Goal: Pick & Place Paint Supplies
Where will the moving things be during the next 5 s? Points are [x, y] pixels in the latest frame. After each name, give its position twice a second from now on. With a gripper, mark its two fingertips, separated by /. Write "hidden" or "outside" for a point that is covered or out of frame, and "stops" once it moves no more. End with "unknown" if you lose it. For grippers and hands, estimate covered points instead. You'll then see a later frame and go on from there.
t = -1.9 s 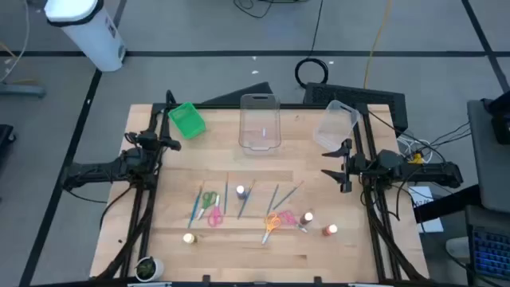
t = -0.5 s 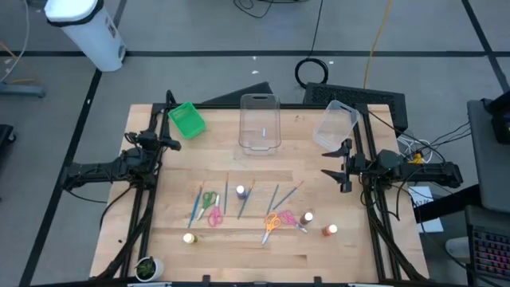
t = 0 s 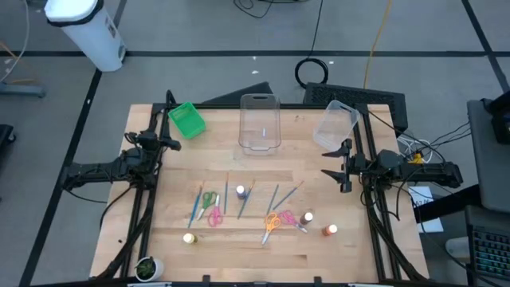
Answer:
robot's left gripper: [158, 120]/[169, 123] [158, 120]/[169, 123] [158, 120]/[169, 123] [158, 120]/[169, 123] [158, 120]/[169, 123] [158, 120]/[169, 123] [158, 120]/[169, 123] [158, 120]/[169, 123] [158, 120]/[169, 123] [157, 119]/[168, 123] [178, 124]/[187, 131]

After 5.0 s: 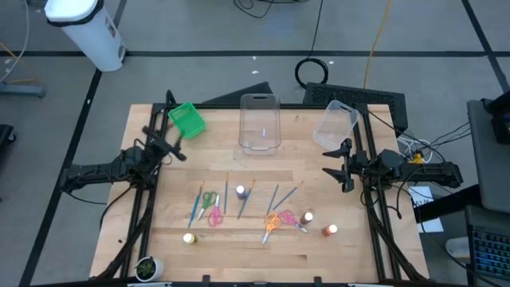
green scissors: [207, 203] [207, 203] [207, 203] hidden hidden hidden [197, 201] stops
blue paintbrush: [195, 206] [195, 206] [195, 206] [194, 206] [191, 206] [188, 206] [182, 205] stops
robot's left gripper: [178, 124]/[187, 131] [192, 149]/[191, 160] [205, 164]/[203, 170] [219, 195]/[219, 205] [212, 206]/[215, 215] [211, 203]/[214, 212] [201, 195]/[210, 198] [199, 196]/[208, 199] [199, 195]/[209, 197] [192, 192]/[202, 193] [194, 193]/[205, 194]

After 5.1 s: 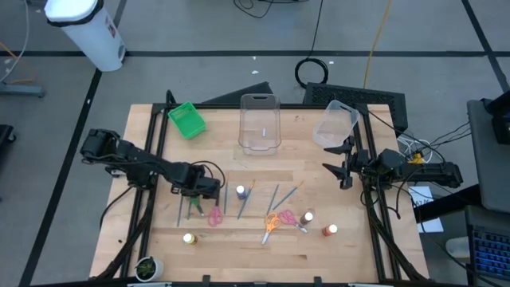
green scissors: [196, 201] [198, 199] [198, 197] [196, 183] [190, 151] [185, 127] [184, 119] [186, 120] stops
robot's left gripper: [195, 193]/[205, 194] [207, 189]/[216, 192] [206, 189]/[214, 193] [209, 189]/[209, 189] [217, 164]/[217, 164] [197, 115]/[197, 115] [194, 110]/[194, 110] [191, 112]/[197, 112] [189, 128]/[198, 130] [188, 179]/[195, 181] [178, 184]/[184, 185]

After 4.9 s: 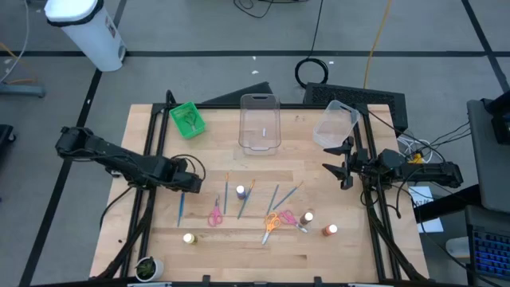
blue paintbrush: [181, 205] [181, 205] [182, 205] [183, 205] [184, 204] [186, 203] [187, 203] [187, 203] [187, 200] [204, 171] [242, 146]
blue paintbrush: [184, 196] [184, 196] [189, 197] [194, 197] [201, 198] [210, 200] stops
robot's left gripper: [180, 185]/[186, 186] [175, 183]/[181, 184] [179, 186]/[186, 187] [182, 186]/[188, 187] [180, 183]/[189, 184] [181, 182]/[190, 183] [185, 183]/[193, 185] [185, 186]/[189, 186] [190, 183]/[190, 183] [211, 155]/[211, 155] [249, 132]/[249, 132]

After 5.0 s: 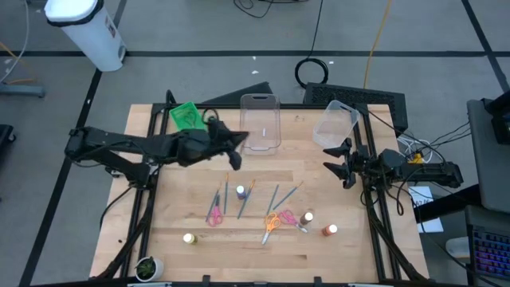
blue paintbrush: [242, 146] [280, 147] [283, 149] [281, 151] [281, 153] [283, 152] [301, 138] [334, 134] hidden [328, 128] [328, 128]
robot's left gripper: [249, 132]/[249, 132] [283, 141]/[283, 141] [286, 141]/[286, 141] [285, 145]/[285, 145] [285, 145]/[285, 145] [284, 147]/[284, 151] [253, 136]/[258, 148] [244, 143]/[251, 153] [245, 143]/[252, 153] [244, 143]/[251, 153] [226, 165]/[233, 174]
robot's right gripper: [322, 165]/[322, 154] [316, 162]/[316, 151] [297, 162]/[299, 149] [278, 154]/[280, 142] [277, 151]/[277, 148] [279, 151]/[279, 150] [300, 122]/[300, 122] [333, 115]/[333, 115] [334, 121]/[336, 120] [327, 121]/[335, 117] [312, 153]/[312, 144]

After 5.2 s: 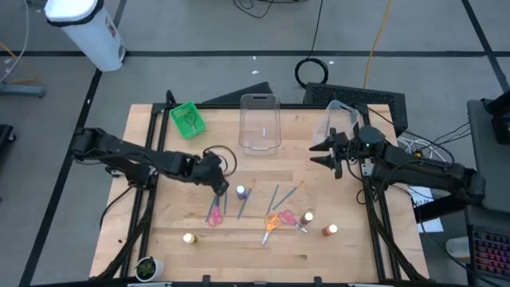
blue paintbrush: [214, 201] [214, 201] [214, 201] [212, 195] [210, 184] [232, 144] [260, 140] [264, 143] [266, 148] [266, 152] [265, 152]
robot's left gripper: [216, 172]/[225, 179] [211, 182]/[221, 189] [211, 184]/[219, 188] [215, 182]/[215, 182] [218, 168]/[218, 168] [235, 138]/[235, 138] [262, 134]/[263, 134] [269, 139]/[269, 139] [269, 144]/[269, 144] [270, 148]/[270, 148] [270, 148]/[270, 148]
robot's right gripper: [311, 156]/[310, 148] [310, 159]/[309, 150] [310, 160]/[309, 151] [310, 160]/[309, 151] [310, 159]/[309, 151] [307, 160]/[306, 151] [289, 168]/[288, 159] [276, 163]/[277, 149] [260, 161]/[261, 148] [260, 158]/[261, 148] [260, 155]/[260, 154]

